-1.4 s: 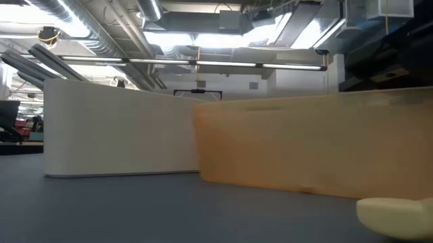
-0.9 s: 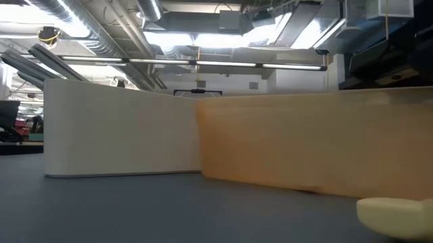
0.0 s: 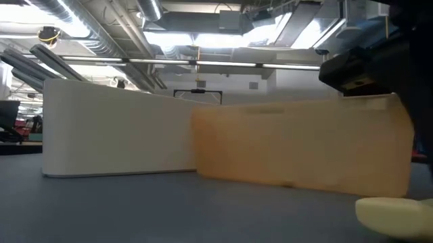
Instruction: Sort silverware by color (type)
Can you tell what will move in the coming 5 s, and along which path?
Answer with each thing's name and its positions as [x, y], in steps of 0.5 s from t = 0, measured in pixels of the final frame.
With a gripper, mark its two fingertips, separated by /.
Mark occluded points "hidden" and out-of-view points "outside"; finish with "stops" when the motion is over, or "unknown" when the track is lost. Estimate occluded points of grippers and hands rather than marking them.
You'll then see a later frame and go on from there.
yellow-handled knife: hidden hidden hidden hidden hidden hidden hidden [430, 229] [428, 230] [405, 69] [413, 15]
yellow-handled knife: [401, 218] [412, 221] [424, 225] [427, 226] [424, 225] [418, 223] [410, 220] [401, 218] stops

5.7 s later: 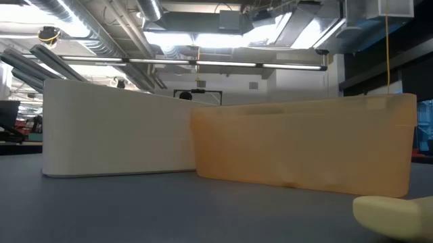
yellow-handled knife: hidden [212, 5] [204, 6] [204, 6] [204, 6] [204, 4] hidden hidden [180, 24] [179, 33] [190, 36]

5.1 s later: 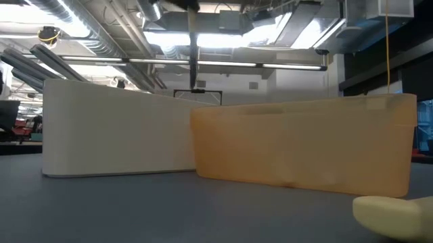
yellow-handled knife: [193, 37] [177, 59] [177, 91] [187, 104] hidden hidden hidden hidden hidden hidden hidden
robot's left gripper: [198, 11]/[199, 10] [186, 48]/[187, 47] [187, 90]/[188, 90] [186, 118]/[187, 118] [194, 119]/[195, 119] [196, 119]/[199, 119] [197, 112]/[200, 112] [195, 58]/[198, 53] [183, 6]/outside outside outside
robot's right gripper: outside outside [376, 32]/[367, 34] [384, 54]/[373, 55] [389, 61]/[377, 62] [389, 61]/[377, 62] [400, 63]/[385, 64] outside/[412, 39] outside outside outside/[401, 120]

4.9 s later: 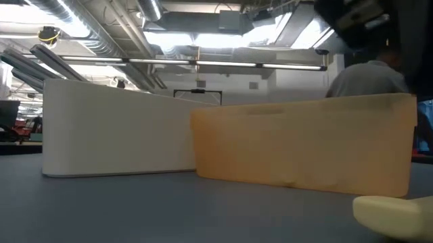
translucent orange bin: [308, 145] [307, 145] [306, 145] [306, 145] [305, 145] [303, 145] [296, 145] [294, 145] stops
yellow-handled knife: [399, 217] [399, 217] [399, 217] [399, 217] [399, 217] [398, 217] [391, 216] [386, 215] [381, 213] [380, 211] [375, 115]
robot's right gripper: outside/[420, 72] outside/[387, 179] outside/[401, 142] outside/[429, 149] outside/[427, 177] outside/[419, 192] outside outside outside outside outside

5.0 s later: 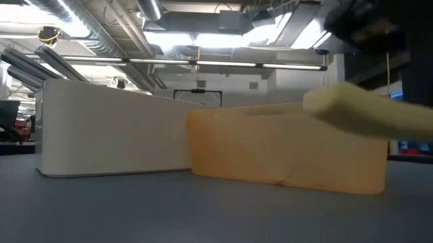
yellow-handled knife: [375, 115] [365, 15] [280, 11] [211, 9] [185, 9] [182, 8] [180, 9] [165, 14] [150, 18] [151, 27] [163, 40]
robot's right gripper: outside outside/[323, 2] outside outside outside outside outside outside outside outside outside

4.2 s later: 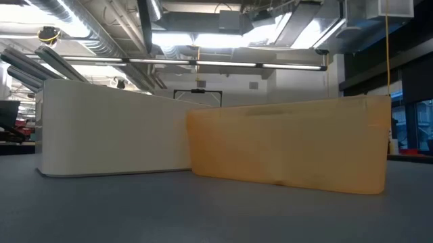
yellow-handled knife: [144, 20] [156, 32] [168, 44] [178, 59] [178, 84] [182, 101] [188, 111] hidden hidden hidden hidden
robot's left gripper: outside outside outside [191, 38]/[193, 37] [190, 71]/[192, 70] [191, 105]/[193, 106] [190, 112]/[192, 113] [191, 111]/[194, 113] [196, 97]/[199, 98] [200, 19]/[202, 16] [139, 3]/outside
robot's right gripper: outside outside outside outside outside outside [382, 0]/[379, 3] [346, 45]/[345, 46] [342, 56]/[341, 56] [340, 61]/[339, 62] [341, 61]/[340, 61]

